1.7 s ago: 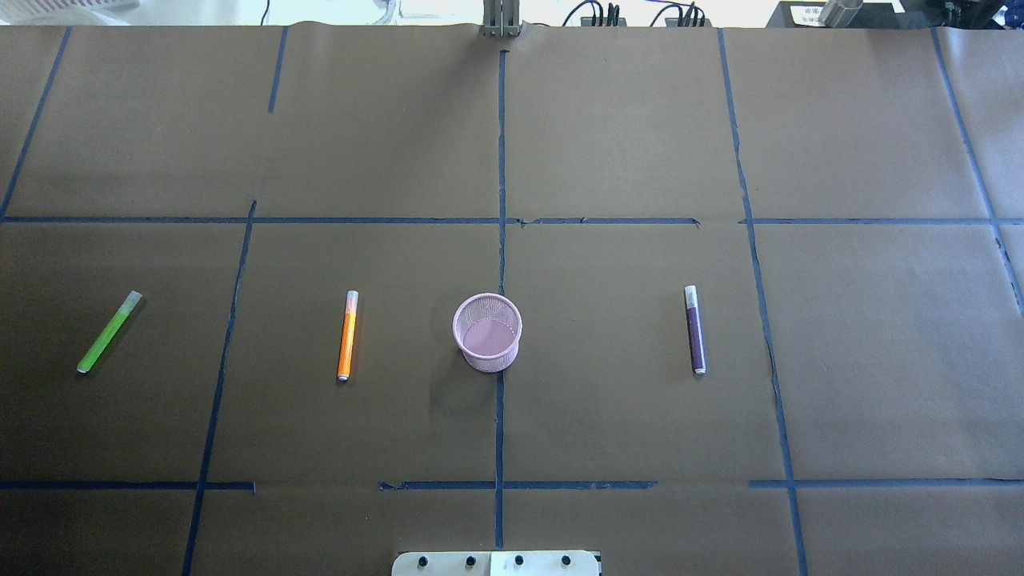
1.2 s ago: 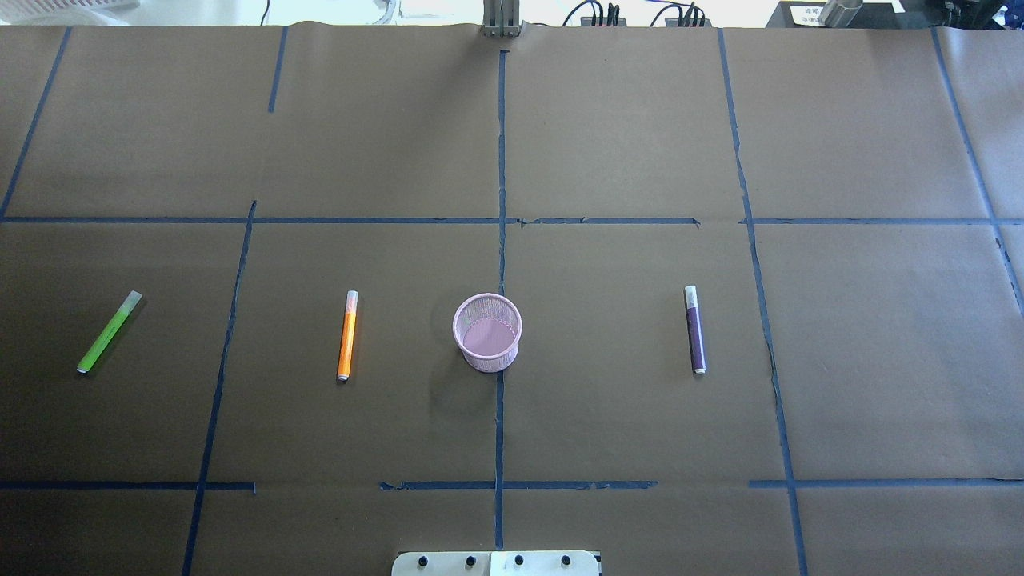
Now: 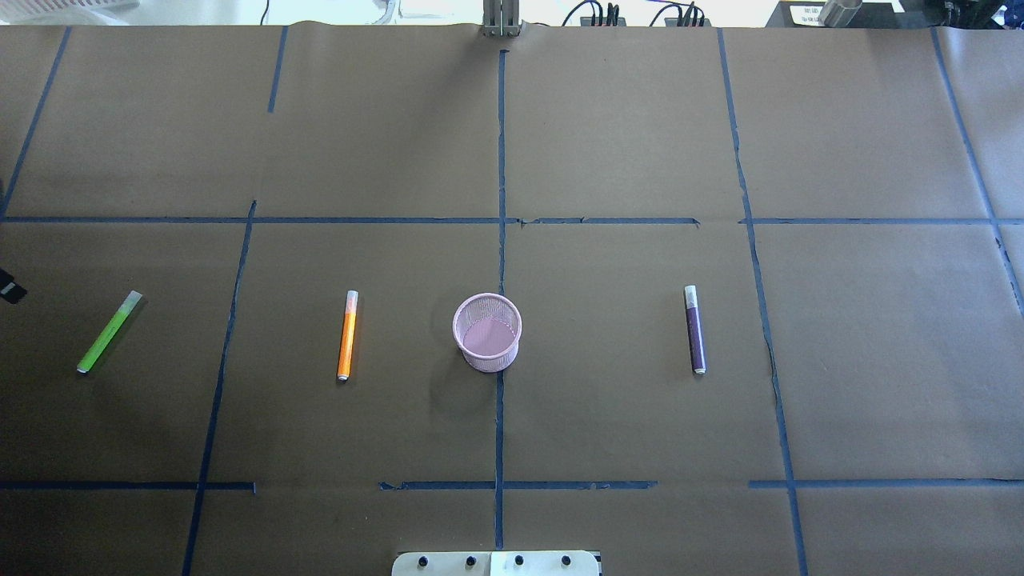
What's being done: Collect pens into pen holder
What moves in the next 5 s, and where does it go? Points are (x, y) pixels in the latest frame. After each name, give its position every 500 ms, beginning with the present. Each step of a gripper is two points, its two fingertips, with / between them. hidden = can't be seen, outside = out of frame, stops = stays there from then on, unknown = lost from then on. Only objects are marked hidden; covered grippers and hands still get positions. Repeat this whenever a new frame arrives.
green pen: (109, 333) (109, 333) (109, 333) (109, 333) (109, 333) (109, 333) (109, 333) (140, 317) (272, 261) (386, 230) (447, 238)
robot's left gripper: outside/(27, 300) (56, 292)/(98, 318) (86, 287)/(130, 317) (89, 297)/(131, 326) (91, 310)/(129, 335) (95, 318)/(124, 336) (108, 328)/(117, 334) (143, 312)/(151, 317) (270, 243)/(281, 246) (385, 224)/(398, 227) (454, 238)/(467, 240)

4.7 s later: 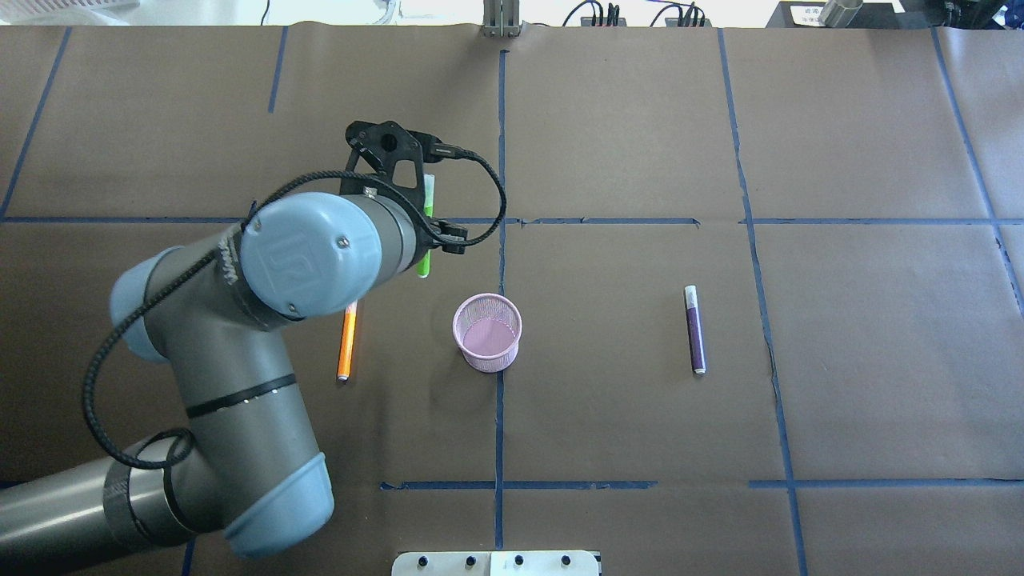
green pen: (427, 226) (462, 248) hidden hidden hidden (493, 330) stops
robot's left gripper: (419, 223)/(432, 226) (467, 257)/(480, 260) (479, 286)/(495, 289) (462, 281)/(519, 291) (389, 240)/(455, 254) (312, 232)/(376, 247) (288, 229)/(354, 241) (279, 229)/(346, 239) stops
robot's right gripper: outside outside outside outside outside outside outside outside outside outside (983, 263)/(992, 261)

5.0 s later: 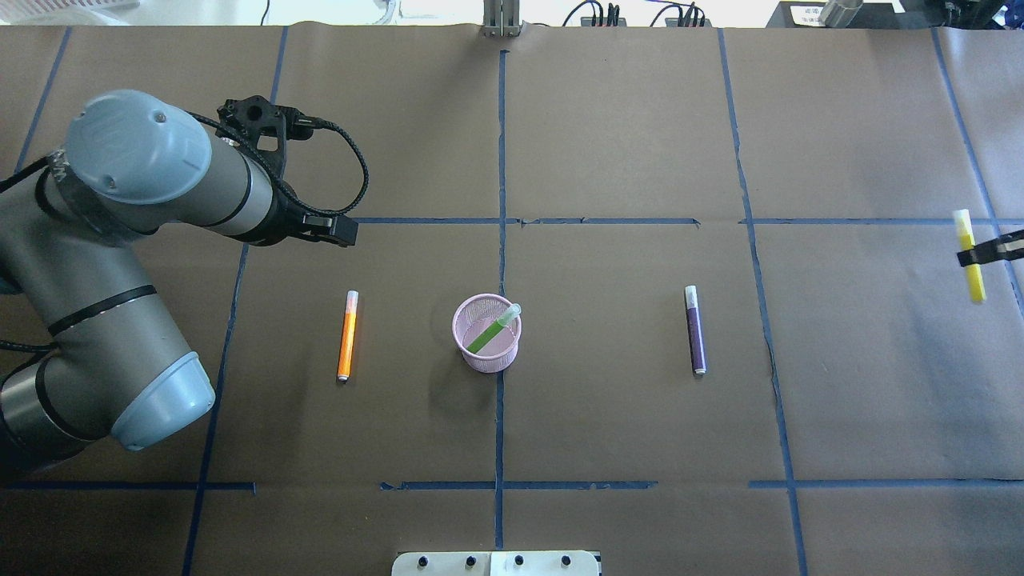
yellow pen: (970, 256) (784, 227) (599, 199) (528, 226) (491, 275) (486, 286) hidden (491, 323) stops
robot's left gripper: (279, 229)/(345, 239) (279, 230)/(345, 240) (279, 232)/(345, 241) (278, 234)/(343, 243) (277, 236)/(342, 245) (278, 237)/(343, 246) (283, 251)/(347, 261) (298, 306)/(360, 317) (304, 333)/(365, 339) (320, 325)/(378, 328) (328, 324)/(378, 328)
robot's right gripper: (967, 258)/(976, 256) (779, 199)/(789, 199) (595, 197)/(606, 199) (507, 239)/(519, 241) (485, 274)/(498, 275) (479, 286)/(492, 287) (459, 287)/(506, 290) (480, 255)/(547, 262) (582, 216)/(645, 222) (694, 196)/(753, 203) (734, 199)/(792, 204)

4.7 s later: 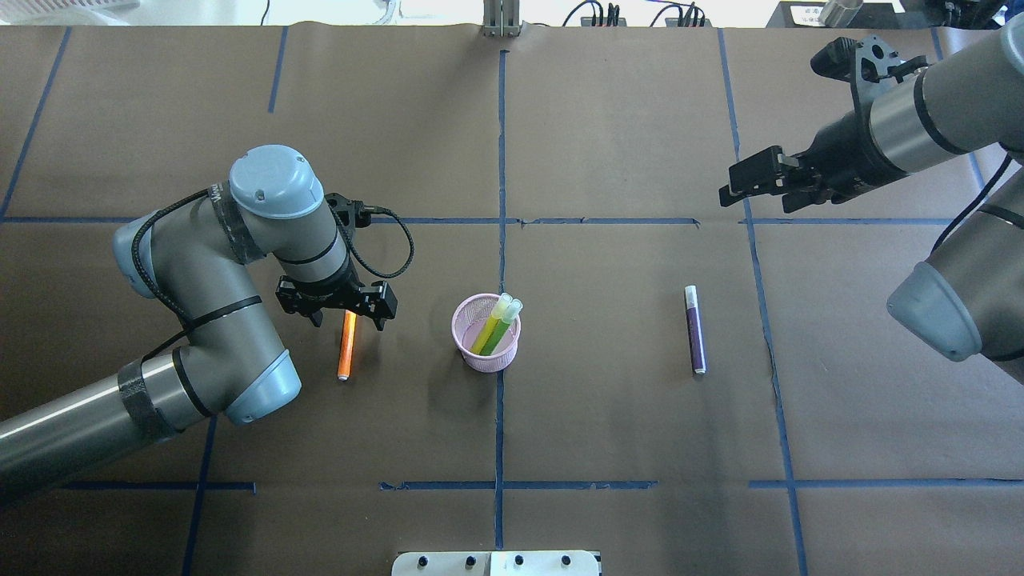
orange pen: (347, 336) (347, 336) (348, 335) (359, 324) (392, 296) (429, 277) (465, 285) (481, 311) (471, 330) stops
robot's left gripper: (324, 323)/(380, 327) (332, 326)/(375, 330) (342, 330)/(365, 332) (353, 326)/(364, 327) (381, 280)/(392, 279) (429, 272)/(442, 271) (458, 267)/(471, 267) (461, 270)/(482, 271) (432, 265)/(503, 271) (364, 235)/(434, 242) (307, 244)/(374, 255)
robot's right gripper: (722, 197)/(780, 203) (735, 199)/(793, 205) (735, 199)/(792, 204) (735, 197)/(793, 202) (744, 185)/(802, 191) (749, 180)/(808, 187) (752, 177)/(811, 184) (752, 178)/(811, 185) (735, 205)/(794, 211) (686, 247)/(749, 252) (664, 310)/(724, 310)

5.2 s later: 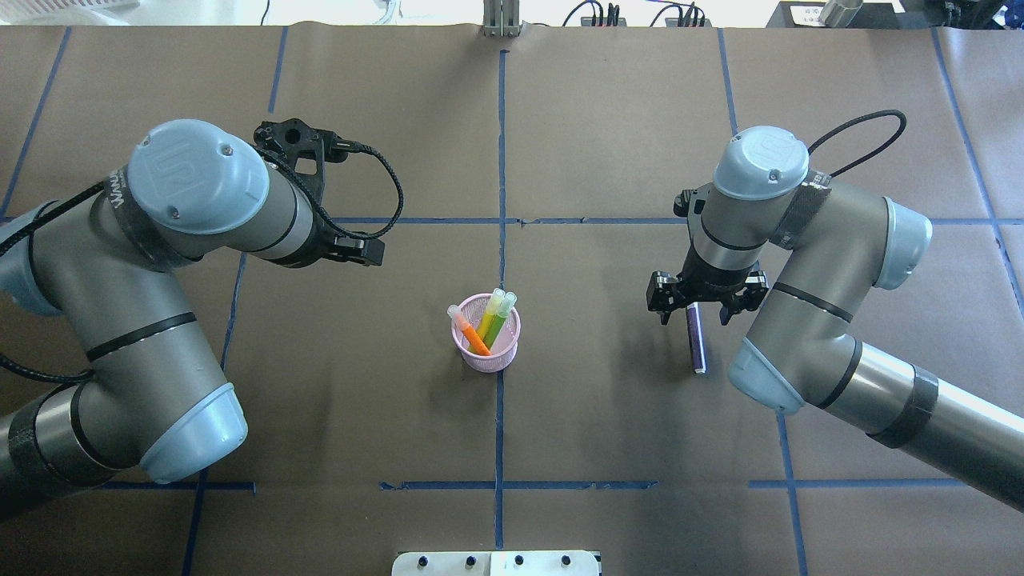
purple pen: (694, 330) (694, 330) (694, 330) (694, 330) (693, 330) (677, 321) (651, 306) (571, 284) (519, 269) (491, 293) (494, 303)
robot's right gripper: (666, 317)/(723, 317) (673, 313)/(722, 313) (677, 317)/(719, 316) (678, 319)/(712, 318) (676, 321)/(706, 320) (685, 321)/(695, 321) (647, 298)/(658, 298) (561, 268)/(573, 269) (500, 253)/(512, 254) (483, 282)/(496, 282) (494, 291)/(507, 291)

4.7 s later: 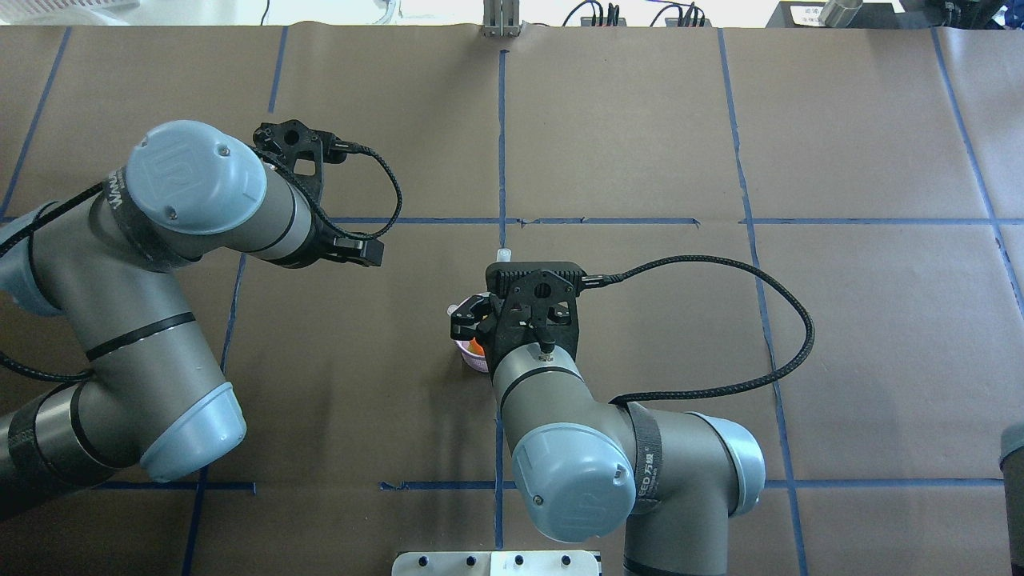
purple pen: (496, 298) (492, 307) (487, 320) (482, 331) stops
robot's left gripper: (300, 248)/(367, 259) (300, 249)/(367, 259) (300, 249)/(367, 260) (267, 246)/(331, 264) (150, 238)/(212, 264) outside outside outside outside outside outside
robot's right gripper: (492, 286)/(505, 286) (491, 292)/(504, 292) (473, 293)/(516, 292) (508, 253)/(551, 253) (675, 211)/(714, 206) (900, 203)/(936, 196) outside outside outside outside outside

